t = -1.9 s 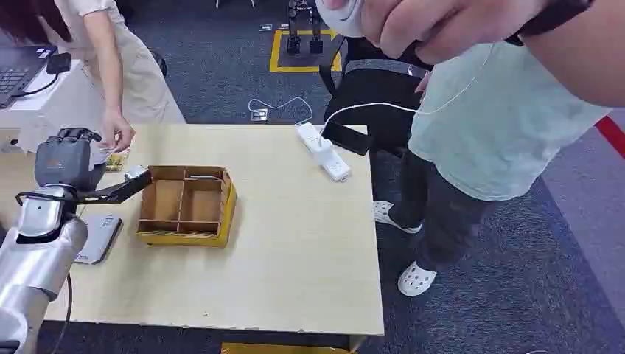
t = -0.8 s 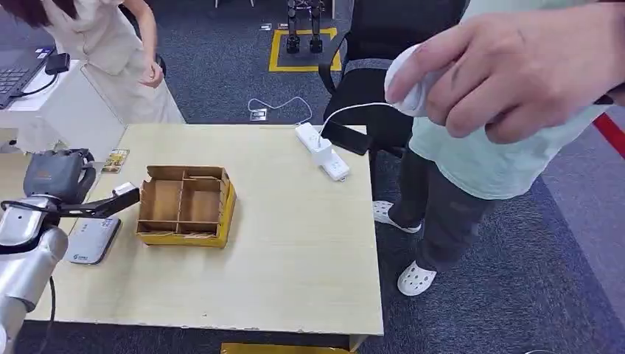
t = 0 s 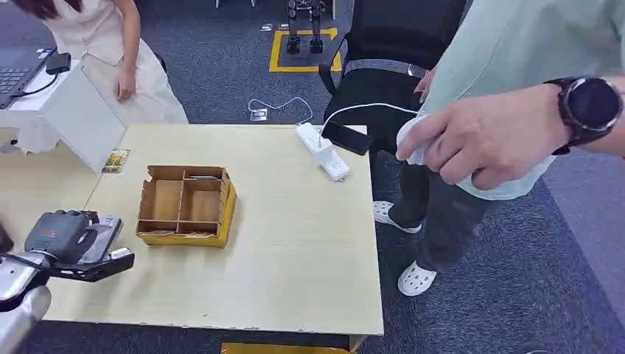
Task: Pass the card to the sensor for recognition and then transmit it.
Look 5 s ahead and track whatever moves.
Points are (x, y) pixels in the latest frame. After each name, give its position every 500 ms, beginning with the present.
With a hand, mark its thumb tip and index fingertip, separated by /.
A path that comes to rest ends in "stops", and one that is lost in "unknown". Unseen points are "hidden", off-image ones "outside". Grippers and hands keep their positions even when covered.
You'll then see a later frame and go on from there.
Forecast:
white card: (97, 235) (95, 228) (95, 226) (95, 213) (96, 201) (97, 180) (99, 146) (101, 111) (103, 108) (132, 76) (133, 77)
robot hand: (94, 232)/(96, 219) (95, 235)/(98, 224) (89, 234)/(89, 223) (91, 219)/(91, 209) (94, 205)/(93, 196) (97, 184)/(95, 175) (101, 152)/(97, 143) (105, 121)/(100, 111) (105, 115)/(101, 105) (119, 133)/(97, 84) (122, 155)/(112, 96)
human hand (person in white dress) on the left: (116, 95)/(120, 101) (116, 95)/(120, 102) (116, 95)/(120, 102) (117, 94)/(121, 101) (118, 94)/(121, 101) (113, 93)/(118, 101) (99, 92)/(110, 101) (85, 90)/(102, 102) (93, 90)/(105, 109) (129, 67)/(127, 79) (132, 70)/(128, 79)
human hand with watch, holding controller on the right: (417, 133)/(399, 157) (422, 152)/(404, 177) (433, 184)/(417, 214) (415, 116)/(395, 133) (397, 48)/(373, 51) (386, 8)/(359, 2) outside outside (327, 1)/(307, 5) outside outside

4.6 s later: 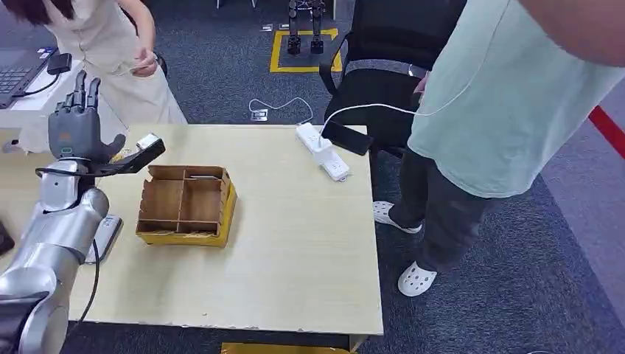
white card: (140, 68) (131, 79) (123, 89) (115, 99) stops
robot hand: (122, 138)/(97, 79) (122, 159)/(116, 100) (123, 180)/(135, 121) (123, 201)/(154, 142) (133, 222)/(167, 170) (144, 240)/(177, 193) (150, 247)/(180, 202) (151, 245)/(178, 204) (152, 243)/(175, 206) (151, 233)/(164, 209) (149, 223)/(153, 211)
human hand (person in white dress) on the left: (138, 62)/(132, 71) (131, 72)/(127, 81) (123, 83)/(122, 91) (116, 94)/(117, 101) stops
human hand with watch, holding controller on the right: outside outside outside (459, 1)/(439, 2) (447, 6)/(427, 17) (441, 17)/(421, 36) (439, 23)/(420, 44) (439, 23)/(421, 45) (439, 23)/(421, 45) outside outside

